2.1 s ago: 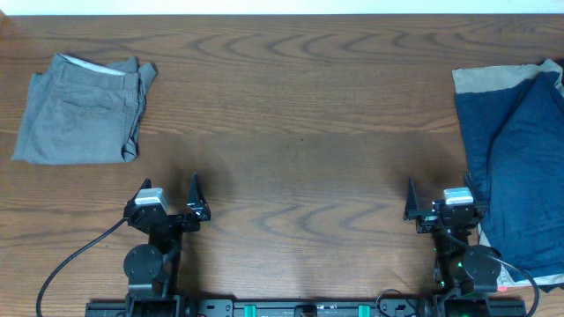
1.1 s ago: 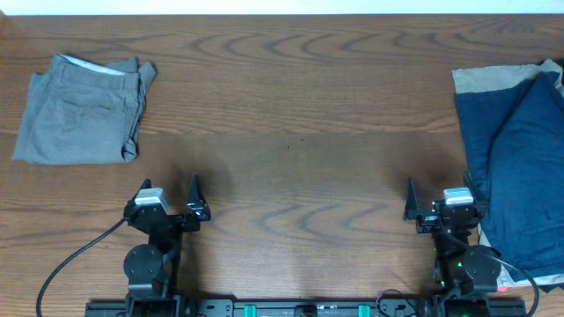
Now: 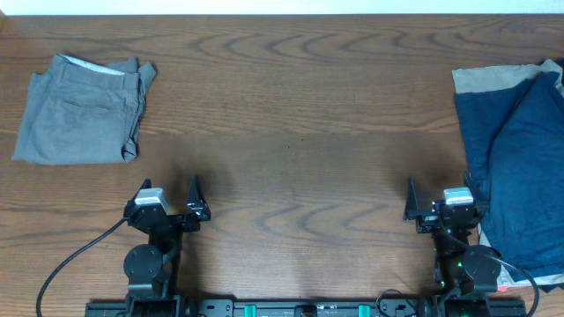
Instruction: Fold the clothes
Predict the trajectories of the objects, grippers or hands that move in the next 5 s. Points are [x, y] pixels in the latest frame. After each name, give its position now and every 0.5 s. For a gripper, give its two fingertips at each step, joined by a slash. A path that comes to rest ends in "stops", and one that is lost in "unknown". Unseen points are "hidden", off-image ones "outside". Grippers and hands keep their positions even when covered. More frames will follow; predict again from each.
robot's left gripper: [150, 181]/[195, 177] [150, 182]/[194, 177] [154, 179]/[198, 174] [154, 164]/[199, 156] [155, 165]/[200, 158] [156, 169]/[200, 162] stops
robot's right gripper: [411, 180]/[461, 173] [411, 178]/[461, 173] [419, 168]/[469, 167] [416, 141]/[464, 140] [429, 125]/[474, 128] [448, 134]/[480, 135] [466, 147]/[483, 149] [470, 149]/[480, 150] [468, 150]/[478, 151] [470, 141]/[479, 143] [461, 145]/[475, 147]

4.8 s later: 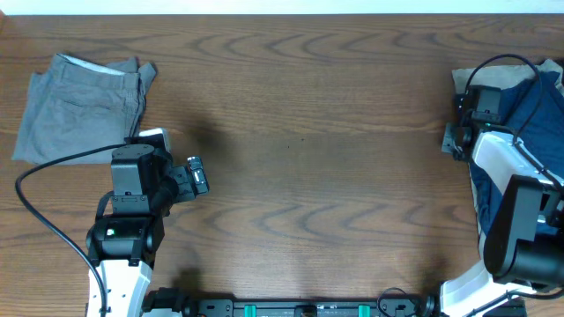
dark blue shorts: [522, 172] [522, 171] [522, 170] [520, 145] [471, 127] [452, 124] [449, 125] [449, 125] [449, 125] [449, 126] [421, 135]
robot's left gripper: [156, 170]/[200, 162] [156, 170]/[200, 162] [156, 170]/[200, 162] [156, 170]/[200, 162] [156, 170]/[200, 162] [156, 170]/[200, 162] [190, 161]/[225, 147] [278, 169]/[311, 165] [333, 183]/[362, 183] [359, 181]/[369, 175] [336, 194]/[337, 194]
robot's right gripper: [458, 141]/[472, 143] [474, 145]/[474, 146] [469, 145]/[469, 145] [509, 76]/[509, 76] [399, 31]/[400, 31] [349, 92]/[393, 91] [411, 141]/[458, 144] [436, 149]/[483, 159] [441, 153]/[488, 164] stops

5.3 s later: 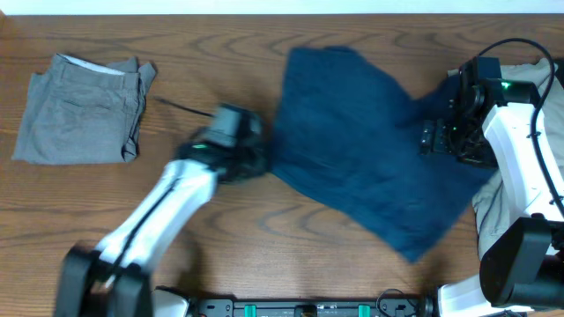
dark blue shorts: [379, 147] [326, 145] [324, 147] [324, 144] [360, 140] [351, 118] [337, 115] [343, 103] [307, 131] [293, 159] [300, 163]
robot's left gripper: [264, 161]/[265, 161] [216, 149]/[217, 149] [208, 157]/[209, 156] [208, 168]/[209, 168] [255, 187]/[256, 186] [255, 218]/[278, 220] [245, 202]/[267, 207] [215, 187]/[239, 188] [178, 171]/[203, 166] [189, 164]/[213, 160] [263, 165]/[283, 166]
robot's right gripper: [421, 153]/[466, 163] [390, 183]/[430, 192] [379, 189]/[395, 194] [407, 164]/[407, 164] [442, 109]/[442, 109] [386, 63]/[386, 63] [372, 68]/[372, 68] [408, 32]/[408, 32] [309, 165]/[317, 157] [364, 135]/[392, 124] [398, 119]/[430, 120]

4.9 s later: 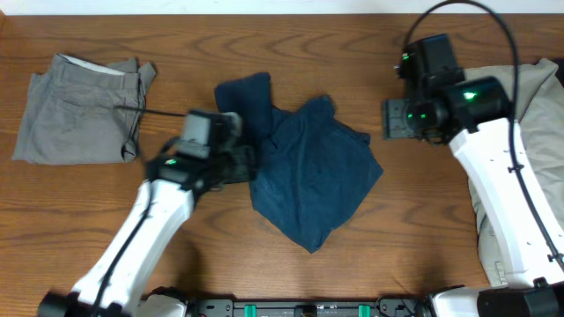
dark blue shorts: [300, 163] [300, 163] [278, 171] [271, 173] [271, 174] [276, 172] [309, 157] [323, 150] [325, 151] [323, 144] [301, 120]
robot's left gripper: [241, 164]/[262, 163] [292, 167]/[310, 170] [267, 173]/[268, 173] [206, 150]/[209, 150] [259, 153]/[268, 152] [279, 172]/[280, 172] [188, 141]/[194, 140] [214, 160]/[233, 152] [253, 186]/[278, 186] [195, 88]/[196, 88] [177, 147]/[215, 128]
robot's right gripper: [388, 121]/[421, 120] [399, 120]/[432, 123] [397, 120]/[426, 121] [335, 144]/[358, 141] [337, 158]/[356, 157] [337, 168]/[337, 168] [409, 156]/[409, 156] [420, 152]/[420, 152] [421, 153]/[421, 153] [422, 180]/[422, 180] [379, 168]/[390, 168]

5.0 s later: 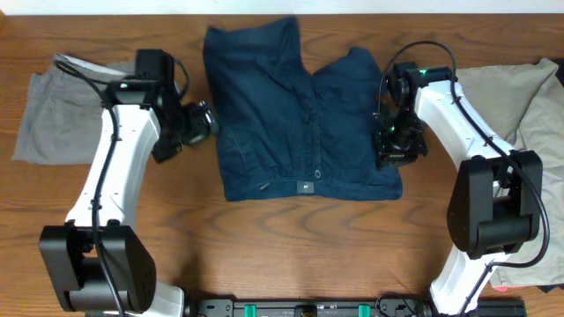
dark blue shorts: [300, 119] [300, 119] [298, 119] [272, 122] [238, 123] [244, 124] [259, 126] [272, 128] [274, 128] [275, 128] [286, 132]
robot's left gripper: [179, 151]/[217, 132] [207, 183]/[244, 167] [225, 181]/[229, 179] [190, 168]/[191, 167] [157, 155]/[194, 134] [219, 201]/[256, 188] [246, 207]/[255, 204] [247, 206]/[248, 205] stops
robot's right gripper: [378, 166]/[389, 166] [393, 146]/[405, 146] [406, 136]/[419, 136] [406, 136]/[419, 136] [374, 129]/[392, 127] [319, 142]/[337, 129] [340, 140]/[340, 140] [379, 76]/[379, 76] [402, 111]/[420, 107] [367, 162]/[390, 152] [401, 143]/[401, 143]

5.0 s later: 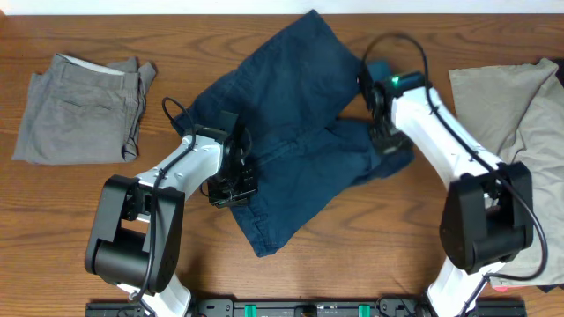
dark blue shorts: [286, 132] [313, 119] [314, 119] [316, 120] [305, 125] [295, 123] [296, 124] [299, 125] [302, 125] [305, 128] [308, 141]
robot's left gripper: [247, 205]/[248, 205] [247, 206]/[248, 206] [249, 207]/[267, 201] [291, 210]/[302, 206] [241, 202]/[242, 202] [185, 214]/[213, 200] [200, 212]/[226, 197] [208, 218]/[233, 202] [212, 219]/[235, 203] [226, 215]/[227, 214] [226, 213]/[227, 212]
robot's right gripper: [401, 143]/[401, 143] [420, 57]/[451, 48] [419, 108]/[452, 102] [413, 117]/[443, 112] [409, 126]/[441, 122] [385, 180]/[412, 183] [380, 174]/[401, 184] [399, 191]/[416, 201] [406, 195]/[412, 199] [409, 197]/[409, 197] [440, 186]/[440, 186]

